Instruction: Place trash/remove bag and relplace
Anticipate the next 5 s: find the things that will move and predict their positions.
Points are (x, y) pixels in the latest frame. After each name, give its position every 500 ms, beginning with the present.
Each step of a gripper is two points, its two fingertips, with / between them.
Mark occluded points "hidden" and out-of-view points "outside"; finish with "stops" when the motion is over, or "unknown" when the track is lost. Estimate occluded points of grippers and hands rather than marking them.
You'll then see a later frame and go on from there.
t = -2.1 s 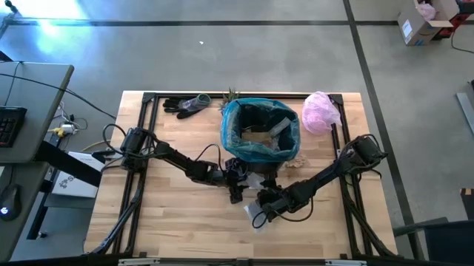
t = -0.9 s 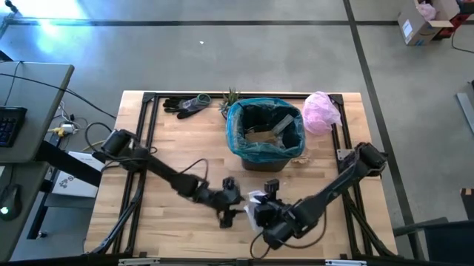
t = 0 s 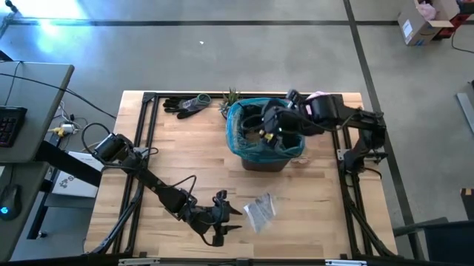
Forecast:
robot's left gripper: (242, 216)/(242, 226) (242, 216)/(242, 226) (244, 218)/(243, 229) (258, 212)/(256, 222) (264, 213)/(262, 223) (259, 211)/(258, 217) (256, 221)/(256, 221) (258, 219)/(258, 219) (252, 216)/(252, 216) stops
robot's right gripper: (267, 117)/(267, 117) (264, 123)/(269, 115) (261, 161)/(265, 150) (263, 227)/(267, 216) (279, 247)/(283, 237) stops

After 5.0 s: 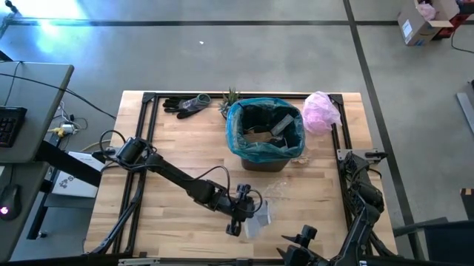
small clear plastic bag: (258, 208) (259, 207) (263, 162) (261, 122) (259, 127) (258, 135) stops
robot's left gripper: (254, 213)/(253, 215) (257, 208)/(257, 208) (260, 161)/(260, 161) (256, 120)/(257, 121) (258, 122)/(259, 131) (259, 160)/(257, 170) (244, 187)/(242, 197) (239, 198)/(237, 208) (237, 201)/(235, 211) stops
robot's right gripper: (278, 247)/(282, 236) (278, 247)/(282, 236) (275, 245)/(280, 235) (272, 244)/(277, 234) (270, 242)/(275, 232) (273, 242)/(278, 233) (261, 236)/(265, 226) (250, 225)/(253, 216) (269, 209)/(273, 202) (261, 232)/(262, 225) (258, 229)/(259, 221)

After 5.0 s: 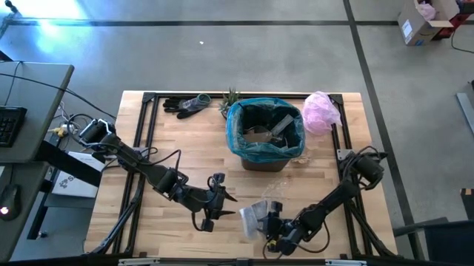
robot's left gripper: (237, 202)/(235, 212) (237, 202)/(235, 212) (237, 202)/(235, 212) (239, 214)/(237, 223) (247, 218)/(247, 226) (245, 212)/(245, 219) (246, 218)/(246, 218) (246, 218)/(246, 218) (246, 218)/(246, 218) (245, 212)/(245, 213) (246, 206)/(246, 215)

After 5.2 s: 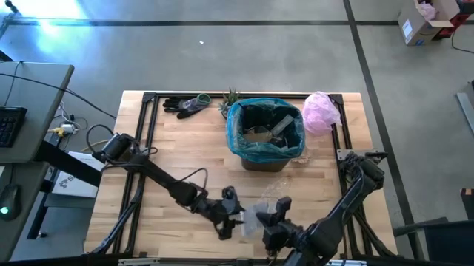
translucent plastic bag: (254, 216) (256, 159) (261, 114) (253, 123) (259, 136) stops
whitish plastic pouch: (250, 221) (250, 221) (250, 221) (250, 221) (250, 221) (250, 221) (251, 220) (252, 220) (252, 209) (257, 176) (264, 144)
robot's left gripper: (246, 212)/(245, 222) (244, 227)/(243, 239) (242, 230)/(241, 241) (239, 231)/(238, 243) (238, 230)/(237, 241) (244, 223)/(242, 233) (248, 221)/(246, 230) (246, 222)/(246, 224) (250, 226)/(250, 226) (252, 190)/(252, 190) (262, 131)/(262, 132)
robot's right gripper: (257, 213)/(257, 213) (256, 160)/(256, 160) (262, 112)/(262, 112) (262, 121)/(263, 118) (256, 134)/(262, 124) (261, 195)/(264, 183) (266, 222)/(269, 210) (266, 224)/(270, 212) (268, 227)/(272, 215) (271, 238)/(275, 227) (267, 243)/(271, 233)

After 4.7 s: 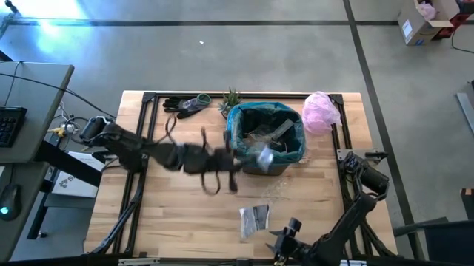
whitish plastic pouch: (263, 157) (265, 134) (261, 138) (262, 139) (263, 139) (263, 139) (263, 139) (263, 139) (263, 139) hidden hidden
silver foil pouch: (255, 219) (255, 219) (255, 219) (255, 219) (255, 220) (254, 220) (254, 221) (258, 211) (263, 159) (265, 127) (268, 125)
robot's left gripper: (259, 159)/(259, 159) (261, 130)/(261, 135) (260, 158)/(258, 169) (245, 216)/(242, 225) (243, 221)/(240, 228) (247, 221)/(244, 229) (247, 218)/(245, 226) (231, 198)/(231, 207) (229, 203)/(229, 212) (233, 210)/(233, 218) (231, 210)/(231, 219)
robot's right gripper: (266, 243)/(270, 233) (268, 242)/(272, 232) (279, 237)/(285, 229) (274, 235)/(280, 230) (266, 228)/(272, 224) (256, 224)/(261, 219) (260, 225)/(260, 225) (261, 213)/(261, 213) (266, 161)/(266, 161) (265, 117)/(265, 117) (263, 120)/(268, 114)

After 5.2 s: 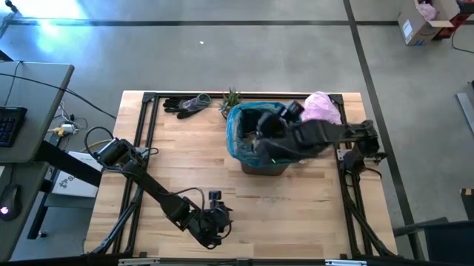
transparent crinkled film: (275, 194) (275, 194) (275, 194) (276, 195) (274, 200) (270, 207) (265, 198) (265, 154) (266, 138) (262, 138) (262, 140)
robot's left gripper: (232, 210)/(233, 219) (258, 211)/(257, 220) (269, 204)/(267, 212) (278, 204)/(276, 211) (273, 211)/(272, 212) (267, 219)/(267, 219) (264, 203)/(264, 203) (264, 159)/(264, 159) (264, 133)/(264, 133) (262, 129)/(263, 137) (252, 148)/(252, 159)
robot's right gripper: (261, 120)/(269, 110) (268, 201)/(274, 188) (271, 238)/(276, 225) (270, 240)/(276, 227) (270, 239)/(276, 226) (271, 240)/(277, 228) (272, 245)/(278, 232) (270, 247)/(276, 235) (269, 246)/(275, 234) (268, 245)/(274, 233) (272, 225)/(279, 217)

